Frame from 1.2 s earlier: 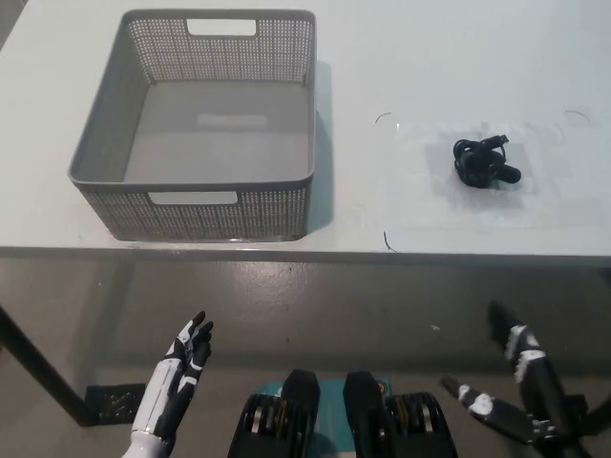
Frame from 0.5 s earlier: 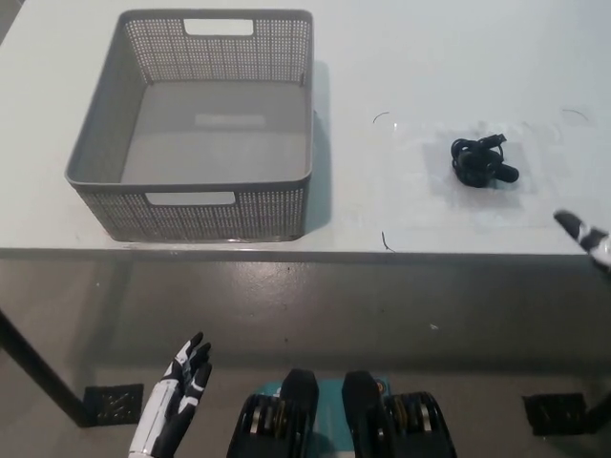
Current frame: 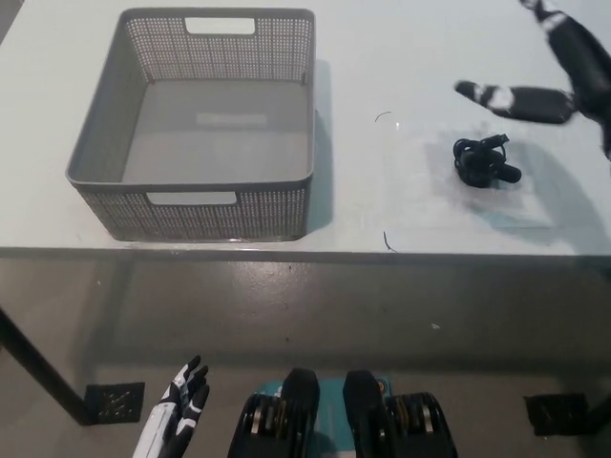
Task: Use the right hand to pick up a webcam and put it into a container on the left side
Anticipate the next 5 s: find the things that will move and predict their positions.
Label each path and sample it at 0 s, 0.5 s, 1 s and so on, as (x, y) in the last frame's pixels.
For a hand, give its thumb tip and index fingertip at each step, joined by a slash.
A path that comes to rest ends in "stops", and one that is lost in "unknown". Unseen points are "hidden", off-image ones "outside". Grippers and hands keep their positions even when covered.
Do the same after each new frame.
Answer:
black webcam with coiled cable: (485, 161) (485, 161) (485, 161) (485, 161) (485, 161) (493, 156) (493, 132) (482, 66) hidden hidden (202, 102)
left robot hand: (206, 385)/(199, 357) (208, 390)/(200, 361) (210, 396)/(200, 365) (209, 399)/(200, 367) (209, 402)/(200, 370) (212, 401)/(200, 368) (213, 400)/(200, 366) (216, 401)/(200, 366) (217, 401)/(202, 367) (220, 402)/(205, 368) (222, 402)/(208, 367)
right robot hand: (457, 87)/(511, 0) (402, 110)/(433, 40) (428, 169)/(453, 113) (451, 168)/(475, 114) (453, 188)/(478, 136) (472, 173)/(483, 133) (473, 151)/(482, 110) (463, 89)/(481, 27) outside (194, 35)/(200, 11) (190, 120)/(200, 54)

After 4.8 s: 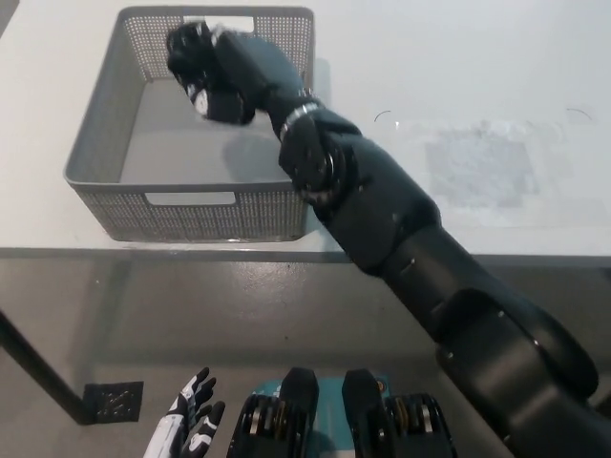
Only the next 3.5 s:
black webcam with coiled cable: (195, 55) (212, 173) (200, 151) stops
left robot hand: (221, 403)/(207, 368) (223, 401)/(208, 365) (216, 413)/(197, 371) (205, 432)/(187, 389) (215, 427)/(198, 385) (216, 409)/(199, 374) (216, 396)/(200, 361) (215, 385)/(199, 350)
right robot hand: (188, 88)/(196, 28) (194, 168)/(206, 94) (191, 177)/(201, 100) (158, 73)/(202, 0) (307, 91)/(368, 0) (492, 313)/(559, 190) (475, 404)/(524, 320) (468, 420)/(511, 348)

